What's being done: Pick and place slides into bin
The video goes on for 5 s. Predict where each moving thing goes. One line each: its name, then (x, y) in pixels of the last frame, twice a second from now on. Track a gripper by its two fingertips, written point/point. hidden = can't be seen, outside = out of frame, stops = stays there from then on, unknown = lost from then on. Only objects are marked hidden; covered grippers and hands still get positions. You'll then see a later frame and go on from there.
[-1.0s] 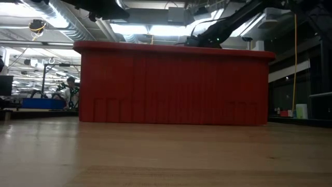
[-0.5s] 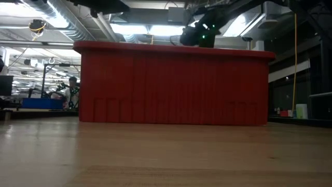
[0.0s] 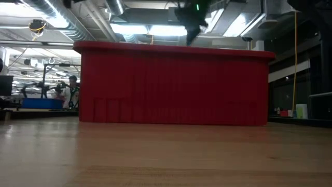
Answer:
left gripper: outside outside (86, 11)/(85, 9) (89, 23)/(87, 21) (90, 26)/(88, 23) stops
right gripper: (187, 45)/(189, 44) (176, 12)/(178, 13) outside outside outside outside outside outside outside outside outside

